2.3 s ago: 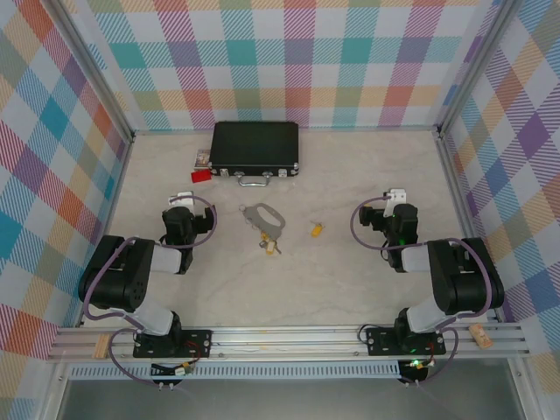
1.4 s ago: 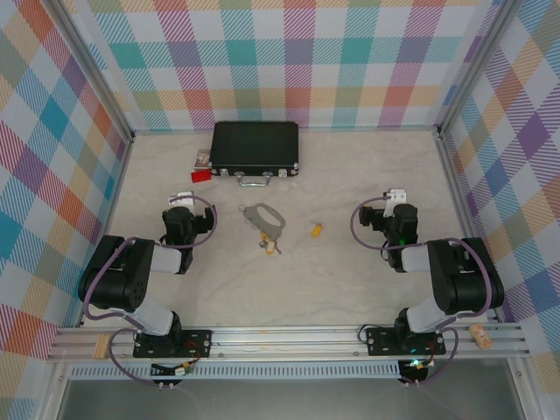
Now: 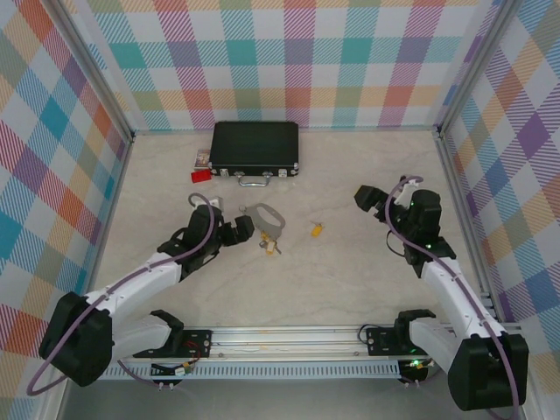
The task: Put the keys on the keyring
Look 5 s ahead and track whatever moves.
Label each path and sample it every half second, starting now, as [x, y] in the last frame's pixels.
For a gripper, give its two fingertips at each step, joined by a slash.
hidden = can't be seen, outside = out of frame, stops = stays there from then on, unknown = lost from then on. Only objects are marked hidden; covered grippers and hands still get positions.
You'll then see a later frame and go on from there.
metal keyring plate with keys: [265, 222] [265, 222] [265, 222] [266, 221] [267, 218] [279, 215] [291, 213] [297, 212] [281, 205] [265, 197] [269, 202]
robot's left gripper: [219, 229]/[247, 222] [238, 229]/[253, 227] [251, 225]/[256, 225] [254, 226]/[254, 226] [260, 212]/[260, 212] [279, 204]/[279, 204] [290, 213]/[290, 213] [294, 212]/[294, 212] [280, 201]/[280, 201] [263, 193]/[263, 193] [265, 196]/[265, 196]
robot's right gripper: [358, 189]/[377, 199] [327, 208]/[347, 212] [325, 209]/[346, 213] [325, 209]/[346, 213] [321, 210]/[341, 212] [321, 211]/[335, 209] [317, 207]/[322, 205] [299, 221]/[303, 217] [306, 221]/[311, 216] stops

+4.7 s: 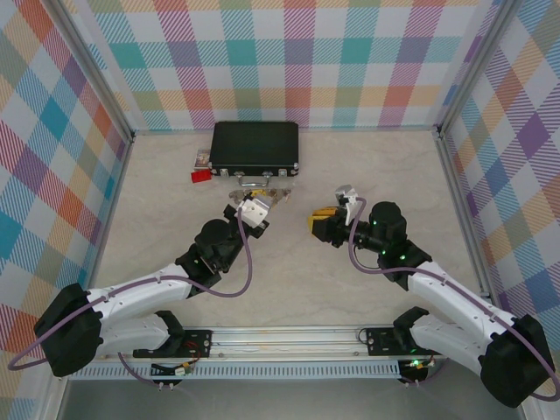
metal keyring plate with keys: [260, 194] [275, 207] [284, 227] [289, 238] [291, 240] [292, 240] [293, 239] stops
robot's left gripper: [262, 192]/[262, 192] [274, 205]/[274, 205] [285, 224]/[285, 224] [286, 236]/[286, 236] [287, 235]/[287, 235] [289, 236]/[289, 236] [290, 229]/[292, 234] [294, 228]/[294, 228] [293, 229]/[293, 229] [293, 230]/[293, 230] [296, 229]/[297, 232]
robot's right gripper: [307, 219]/[313, 214] [309, 221]/[315, 215] [306, 224]/[313, 216] [296, 235]/[298, 228] [294, 239]/[295, 234] [293, 238]/[293, 237] [294, 234]/[294, 234] [296, 230]/[296, 229] [300, 232]/[301, 228] [299, 233]/[299, 233] [299, 235]/[299, 235]

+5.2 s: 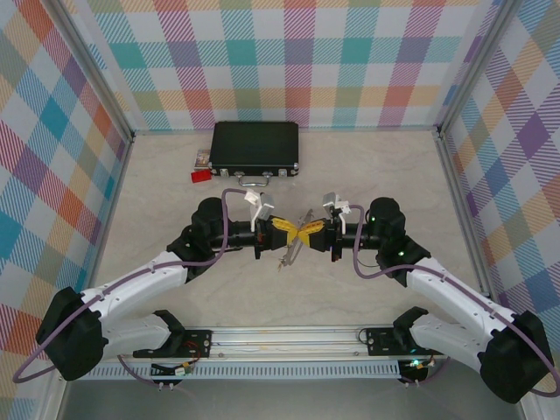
metal keyring plate with keys: [297, 239] [297, 239] [296, 239] [295, 238] [293, 238] [287, 232] [280, 233] stops
robot's left gripper: [297, 231]/[297, 232] [296, 232]/[296, 232] [292, 231]/[294, 235] [294, 234]/[294, 234] [292, 233]/[292, 233] [287, 226]/[287, 226] [279, 226]/[279, 226] [278, 231]/[278, 231] stops
robot's right gripper: [299, 235]/[299, 235] [298, 235]/[298, 235] [298, 235]/[298, 235] [298, 235]/[298, 235] [300, 237]/[307, 221] [313, 223]/[332, 215] [313, 225]/[325, 222] [323, 225]/[332, 225] [320, 223]/[326, 224] stops

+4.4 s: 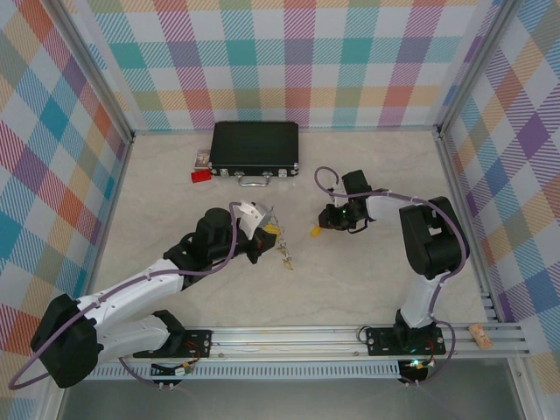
metal keyring plate with keys: [278, 235] [279, 235] [279, 235] [279, 235] [279, 235] [279, 235] [279, 235] [281, 233] [282, 225] [275, 227] [267, 232]
key with yellow tag: [315, 230] [315, 230] [315, 230] [315, 230] [314, 230] [317, 221] [320, 210] [325, 202] [330, 205] [315, 215] [294, 227]
robot's left gripper: [278, 232]/[279, 232] [278, 232]/[279, 232] [278, 232]/[278, 232] [278, 232]/[278, 232] [278, 232]/[278, 232] [278, 231]/[278, 231] [278, 231]/[278, 231] [279, 228]/[279, 228] [281, 222]/[281, 222] [274, 220]/[274, 220] [265, 229]/[266, 229]
robot's right gripper: [320, 225]/[323, 226] [320, 226]/[323, 226] [320, 224]/[323, 225] [320, 224]/[323, 225] [321, 226]/[323, 226] [322, 226]/[322, 226] [323, 210]/[323, 210] [330, 195]/[330, 195] [335, 197]/[335, 197] [311, 218]/[311, 218] [291, 228]/[291, 228]

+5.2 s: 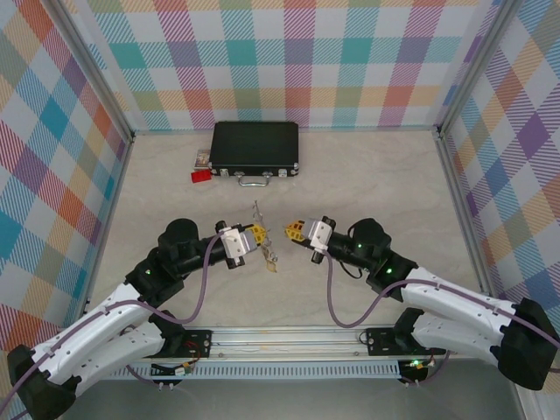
metal keyring plate with keys: [263, 234] [263, 235] [264, 236] [264, 237] [264, 237] [264, 236] [266, 235] [273, 227] [280, 223] [285, 225] [290, 226]
key with yellow tag: [286, 232] [278, 241] [275, 240] [274, 241] [272, 241] [270, 241] [269, 241] [275, 234] [281, 231] [285, 233] [289, 236]
robot's left gripper: [265, 231]/[265, 232] [264, 233]/[264, 233] [264, 233]/[264, 233] [264, 235]/[264, 235] [264, 235]/[264, 235] [264, 234]/[264, 234] [265, 234]/[265, 234] [272, 219]/[272, 219] [286, 218]/[286, 218] [289, 219]/[289, 219] [290, 221]/[290, 221]
robot's right gripper: [287, 229]/[287, 228] [280, 236]/[280, 236] [276, 237]/[276, 236] [276, 236]/[276, 236] [274, 236]/[275, 236] [272, 237]/[272, 237] [271, 240]/[273, 233] [293, 232]/[305, 214] [308, 220]/[315, 210] [294, 223]/[298, 217] [294, 220]/[296, 217]

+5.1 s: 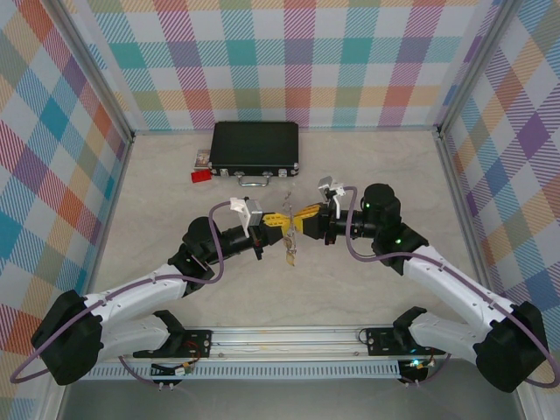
metal keyring plate with keys: [291, 227] [291, 227] [292, 228] [294, 227] [297, 226] [297, 228] [291, 236] [290, 239] stops
key with yellow tag: [290, 236] [291, 236] [293, 237] [295, 236] [298, 235] [297, 237] [291, 247] [289, 250] stops
robot's left gripper: [290, 221]/[290, 221] [290, 221]/[290, 221] [291, 222]/[291, 222] [289, 218]/[293, 227] [282, 216]/[289, 226] [278, 219]/[285, 230] [282, 229]/[287, 240] [283, 234]/[287, 242] [282, 230]/[286, 238] [276, 229]/[280, 241] [279, 230]/[282, 241]
robot's right gripper: [294, 220]/[296, 217] [293, 222]/[294, 219] [294, 221]/[294, 221] [298, 220]/[298, 220] [302, 219]/[302, 219] [301, 222]/[301, 222] [294, 233]/[294, 233] stops

